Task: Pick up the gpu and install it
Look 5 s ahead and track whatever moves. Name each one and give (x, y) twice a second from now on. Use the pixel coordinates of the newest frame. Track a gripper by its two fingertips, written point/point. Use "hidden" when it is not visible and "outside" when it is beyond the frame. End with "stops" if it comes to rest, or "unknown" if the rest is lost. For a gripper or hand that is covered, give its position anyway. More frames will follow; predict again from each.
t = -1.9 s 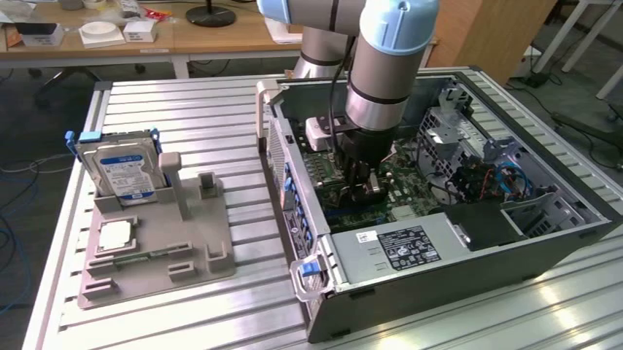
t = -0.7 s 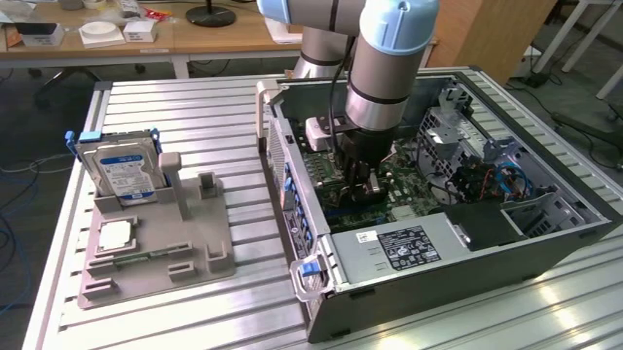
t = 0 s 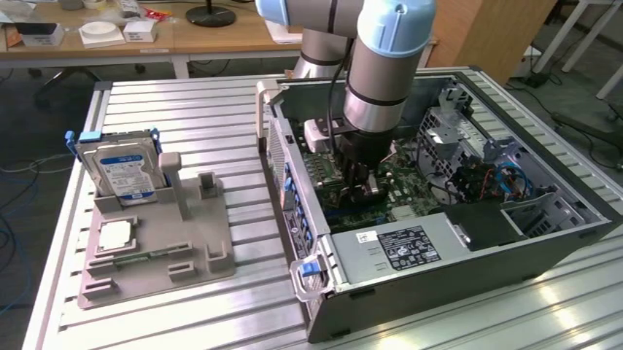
gripper: (346, 199)/(350, 207) (346, 201)/(349, 208) (345, 200)/(349, 208) (345, 200)/(349, 208) (345, 200)/(349, 208) (345, 200)/(349, 208) (345, 200)/(349, 208) (345, 198)/(349, 209) (345, 196)/(350, 206) (347, 191)/(351, 202) (348, 186)/(353, 197)

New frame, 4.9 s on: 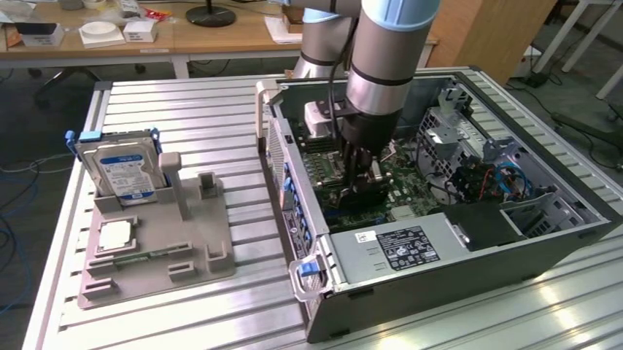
gripper: (348, 187)/(353, 198) (350, 181)/(355, 192) (351, 183)/(354, 190) (352, 186)/(352, 186) (352, 186)/(352, 186) (352, 186)/(352, 186) (352, 186)/(352, 186) (347, 187)/(347, 187) (339, 188)/(339, 188) (330, 188)/(330, 189) (327, 188)/(327, 188)

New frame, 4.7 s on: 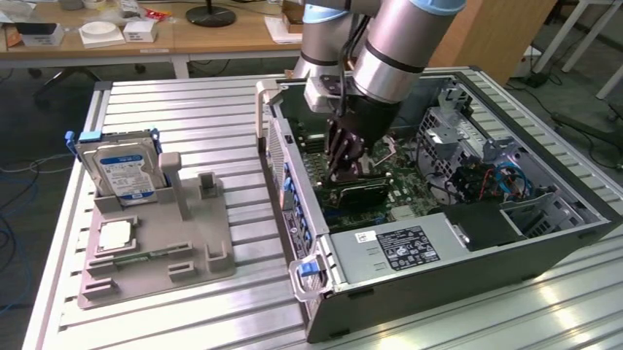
gripper: (328, 188)/(328, 188) (327, 187)/(327, 187) (314, 181)/(314, 181) (312, 177)/(312, 177) stops

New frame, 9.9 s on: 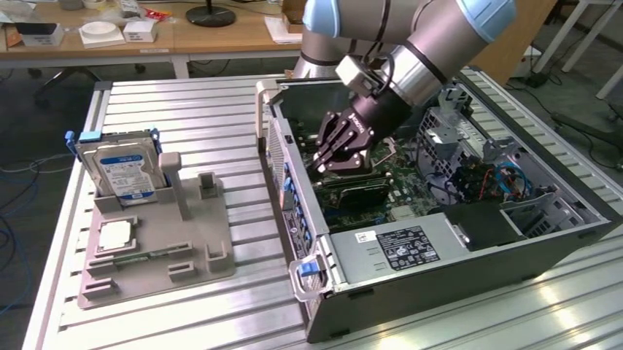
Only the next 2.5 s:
gripper: (309, 181)/(309, 181) (308, 183)/(308, 183) (309, 184)/(309, 184) (316, 182)/(316, 182) (317, 183)/(318, 183) (324, 185)/(324, 186)

